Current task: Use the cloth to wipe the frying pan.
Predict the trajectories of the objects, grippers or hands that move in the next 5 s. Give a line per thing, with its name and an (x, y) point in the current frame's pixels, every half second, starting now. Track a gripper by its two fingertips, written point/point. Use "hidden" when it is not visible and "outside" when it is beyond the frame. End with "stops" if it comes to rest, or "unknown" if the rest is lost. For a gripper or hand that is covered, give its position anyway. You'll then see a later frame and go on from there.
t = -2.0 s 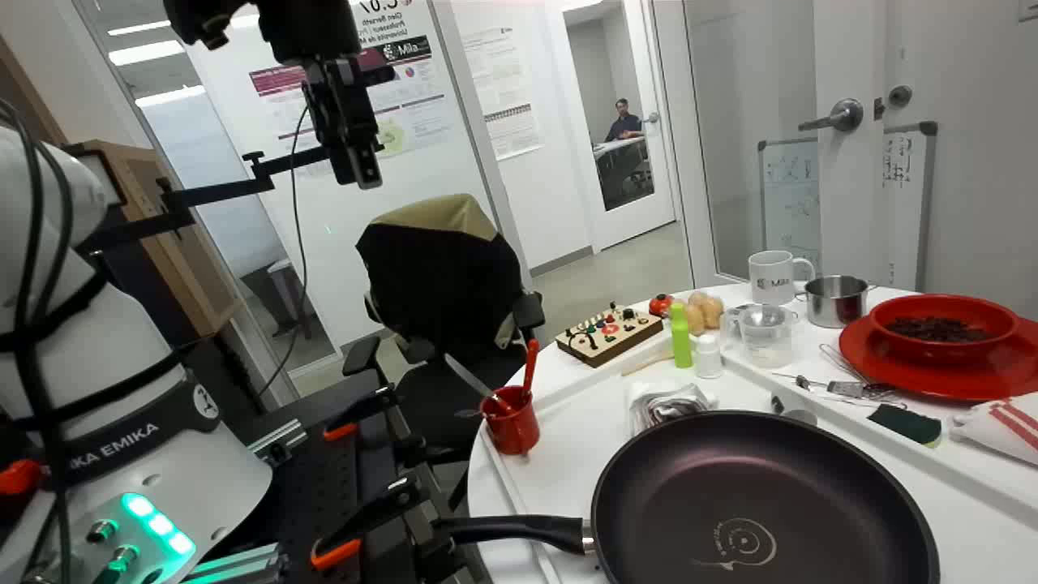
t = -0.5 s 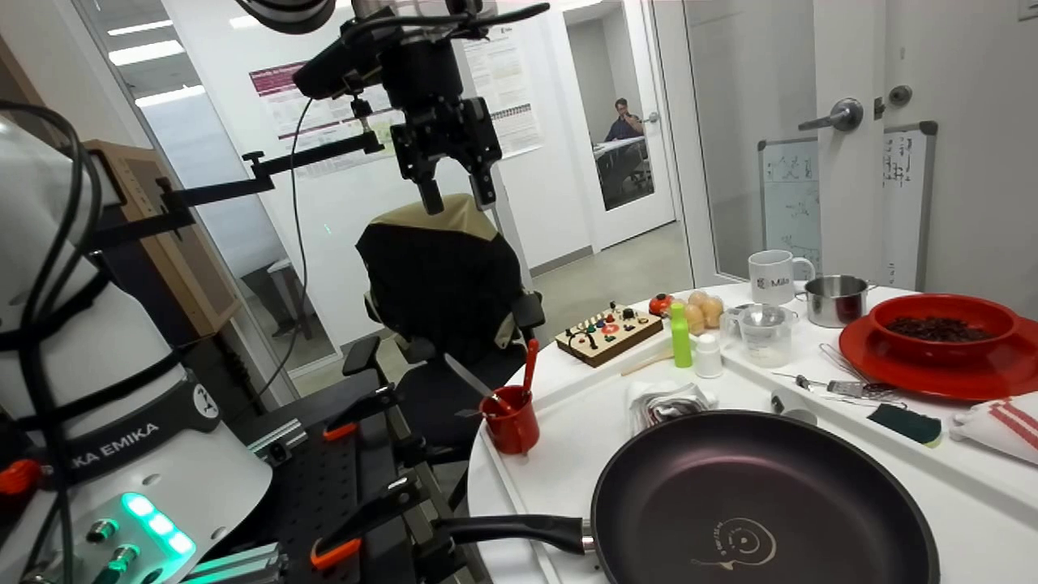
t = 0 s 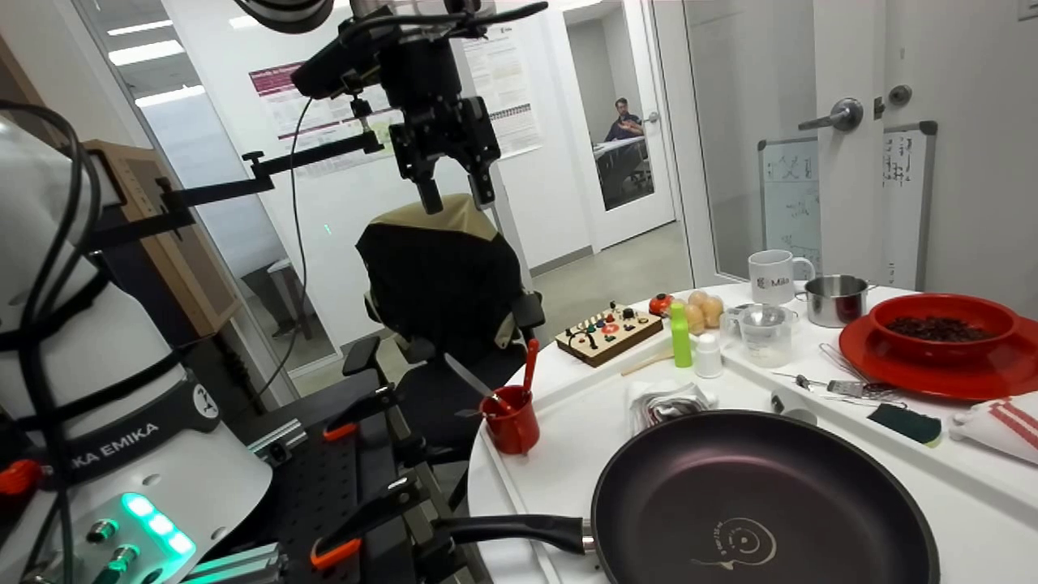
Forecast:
gripper: (490, 209)/(442, 214) (524, 194)/(468, 208) (576, 196)/(511, 218) (627, 228)/(560, 248) (638, 239)/(570, 257) (634, 247)/(566, 263) (645, 275)/(581, 291) (664, 316)/(600, 331) (690, 326)/(625, 341) (692, 326)/(626, 342) (686, 332)/(625, 351)

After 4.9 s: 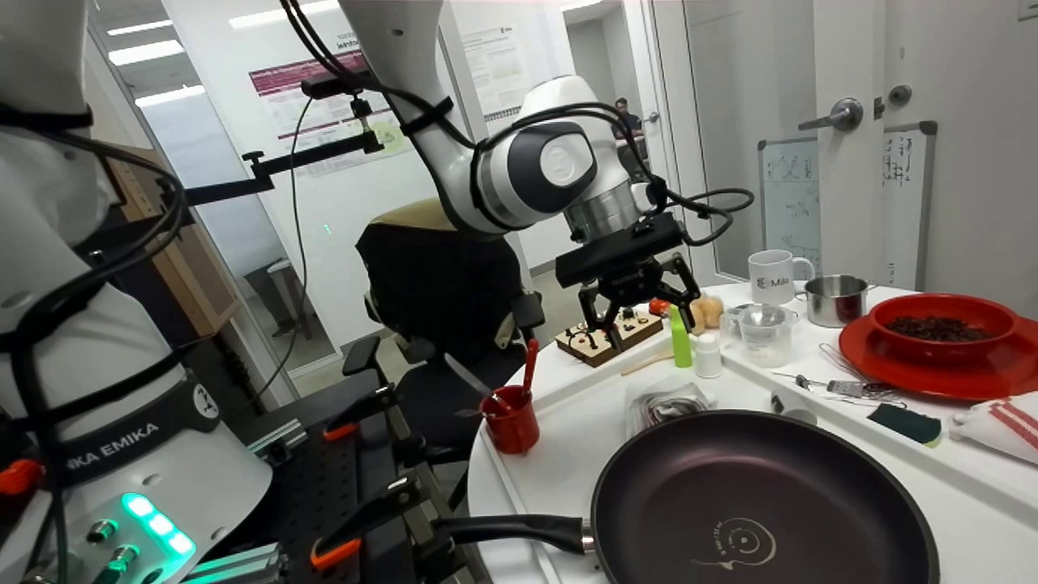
white cloth: (670, 410) (670, 410) (670, 410) (670, 410) (670, 410) (669, 409) (661, 395) (655, 352) (678, 333) (712, 360) (727, 409)
gripper: (688, 331)/(626, 350) (683, 346)/(626, 364) (690, 360)/(637, 378) (702, 375)/(648, 393) (700, 393)/(651, 407) (679, 403)/(662, 408) (666, 392)/(658, 394) (663, 333)/(655, 336) (675, 311)/(666, 314) (732, 344)/(720, 346) (726, 401)/(715, 401)

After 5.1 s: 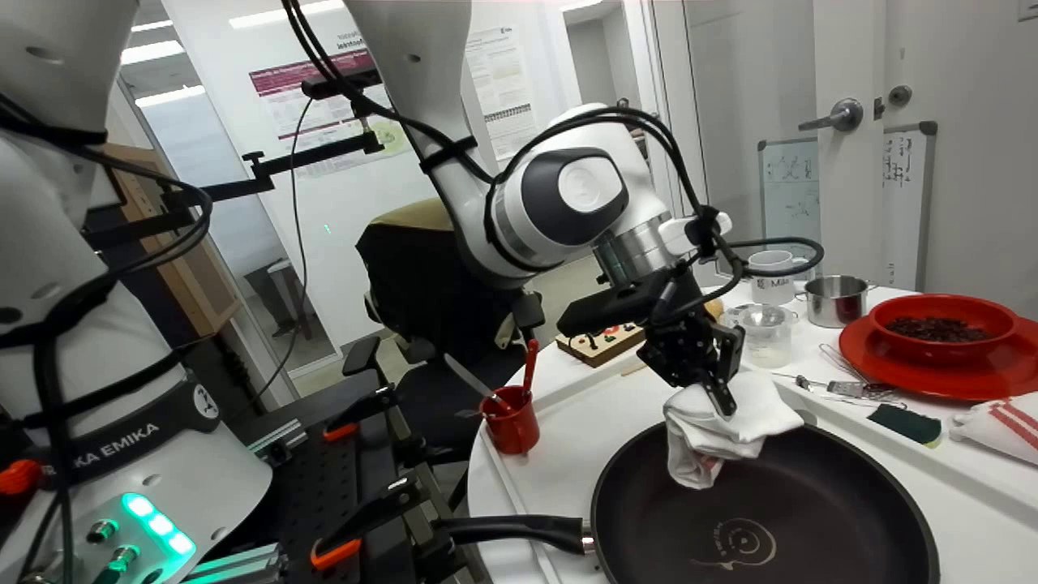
white cloth: (727, 423) (752, 459) (751, 457) (747, 436) (746, 451) (735, 476) (715, 482) (704, 493) (703, 511) (703, 527) (704, 529)
gripper: (729, 415)/(717, 416) (755, 453)/(743, 452) (752, 451)/(740, 450) (747, 419)/(737, 420) (758, 448)/(746, 448) (729, 468)/(718, 468) (713, 479)/(702, 478) (696, 475)/(685, 475) (688, 487)/(676, 488) (710, 515)/(696, 516) (712, 515)/(699, 516)

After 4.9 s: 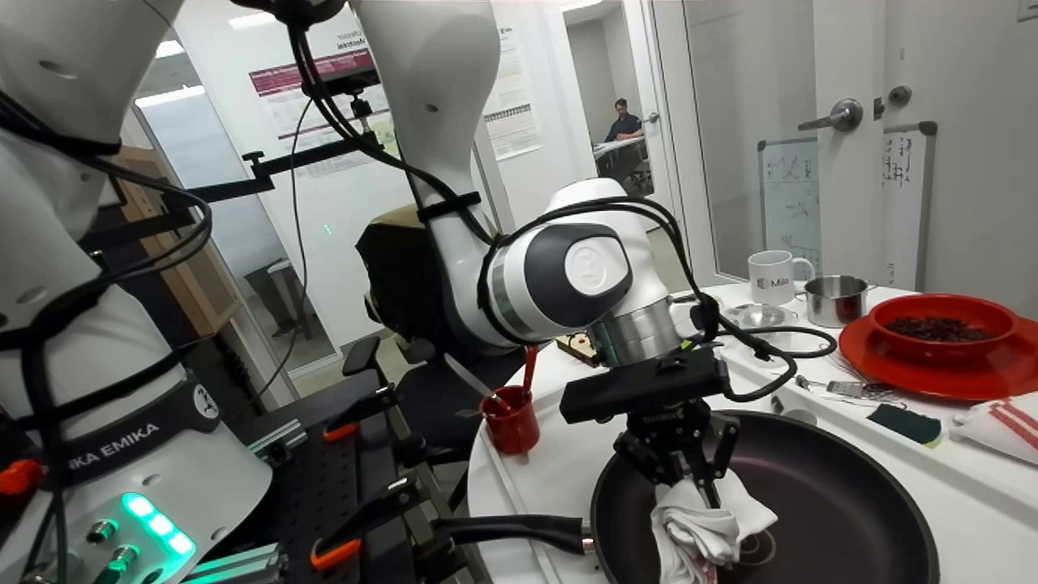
white cloth: (706, 527) (699, 544) (723, 571) (778, 580) (818, 582) (838, 580) (847, 566) (840, 549) (823, 531) (794, 517) (762, 504)
gripper: (712, 514)/(699, 515) (702, 531)/(688, 532) (728, 573)/(712, 573) outside outside outside (852, 575)/(835, 572) (849, 546)/(833, 545) (826, 532)/(811, 531) (804, 505)/(791, 506) (774, 495)/(762, 496)

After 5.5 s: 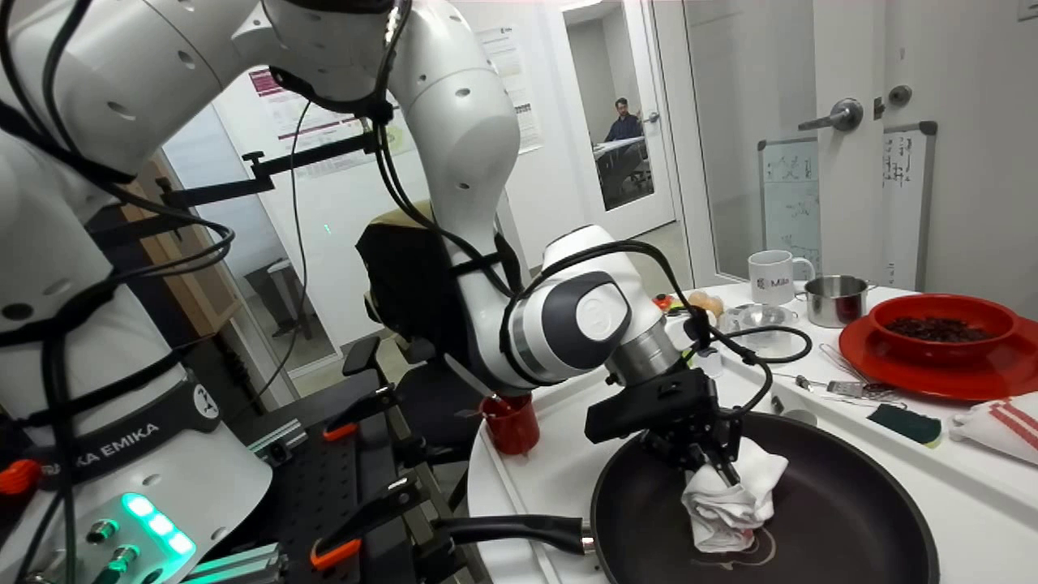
white cloth: (731, 493) (718, 518) (704, 543) (743, 556) (790, 567) (835, 577) (847, 567) (839, 540) (815, 511) (789, 500) (762, 492)
gripper: (732, 488)/(721, 490) (688, 502)/(677, 505) (696, 540)/(683, 542) (742, 575)/(727, 577) (804, 582)/(787, 582) outside (848, 580)/(831, 578) (842, 540)/(826, 539) (818, 502)/(804, 503) (793, 490)/(780, 491) (763, 483)/(751, 485)

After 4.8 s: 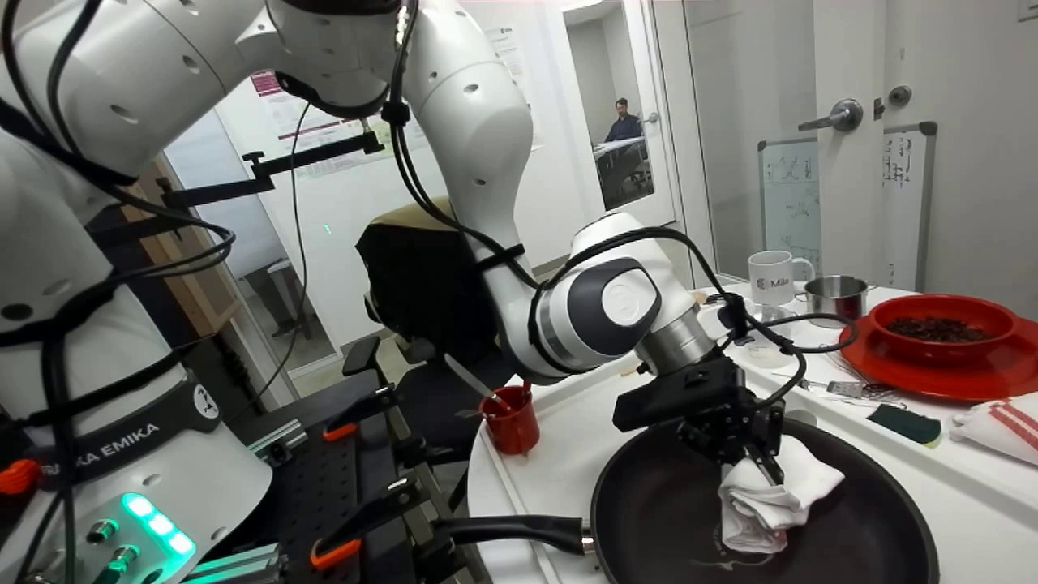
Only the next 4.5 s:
white cloth: (774, 493) (739, 492) (706, 501) (701, 517) (719, 539) (752, 563) (804, 576) (838, 573) (853, 553) (848, 534)
gripper: (776, 484)/(764, 485) (739, 486)/(728, 488) (705, 490)/(694, 493) (702, 497)/(691, 500) (713, 537)/(701, 540) (746, 564)/(732, 566) outside outside (859, 554)/(842, 553) (853, 526)/(837, 526)

